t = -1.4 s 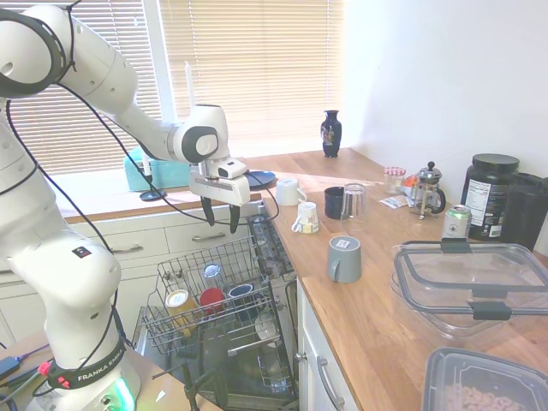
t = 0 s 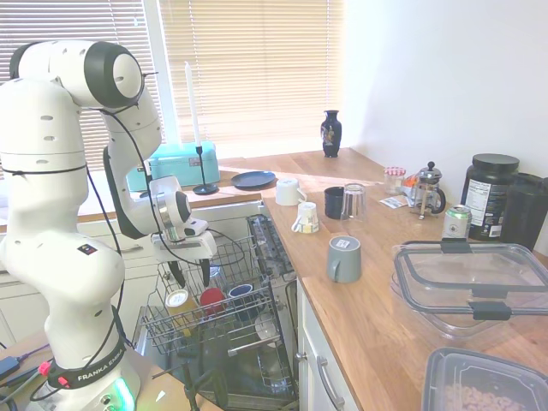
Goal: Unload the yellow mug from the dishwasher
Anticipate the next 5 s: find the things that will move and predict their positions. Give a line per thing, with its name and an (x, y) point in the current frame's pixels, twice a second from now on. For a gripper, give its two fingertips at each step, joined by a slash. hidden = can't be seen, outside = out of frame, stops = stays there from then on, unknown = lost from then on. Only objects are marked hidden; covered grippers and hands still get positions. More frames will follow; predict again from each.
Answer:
yellow mug: (182, 310) (182, 310) (184, 307) (183, 308) (185, 308) (192, 306) (194, 304) (195, 300) (194, 288) (199, 257) (218, 218)
red cup: (212, 301) (212, 301) (212, 301) (212, 301) (215, 300) (223, 297) stops
clear glass with blue base: (214, 278) (214, 278) (214, 278) (214, 278) (218, 277) (224, 275) stops
robot gripper: (182, 287)/(206, 286) (180, 306)/(205, 301) (177, 312)/(201, 306) (173, 319)/(198, 312) (174, 321)/(199, 313) (181, 319)/(205, 313) (185, 317)/(199, 315) (184, 311)/(195, 313) (182, 297)/(191, 301) (186, 265)/(195, 269) (204, 225)/(212, 229)

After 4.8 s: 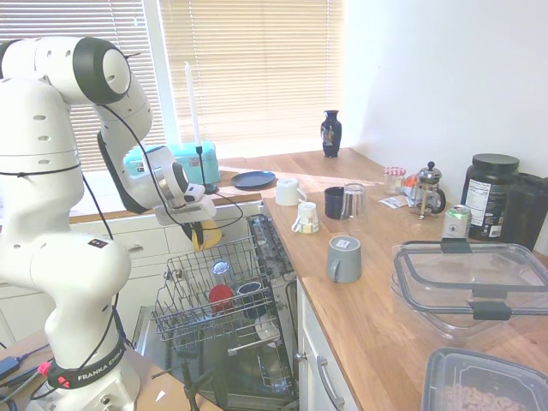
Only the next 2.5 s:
yellow mug: (205, 233) (231, 207) (255, 200) (269, 201) (278, 202) (288, 203)
robot gripper: (192, 241)/(200, 245) (217, 214)/(225, 218) (239, 207)/(248, 211) (255, 208)/(263, 212) (266, 208)/(274, 213) (277, 209)/(284, 214)

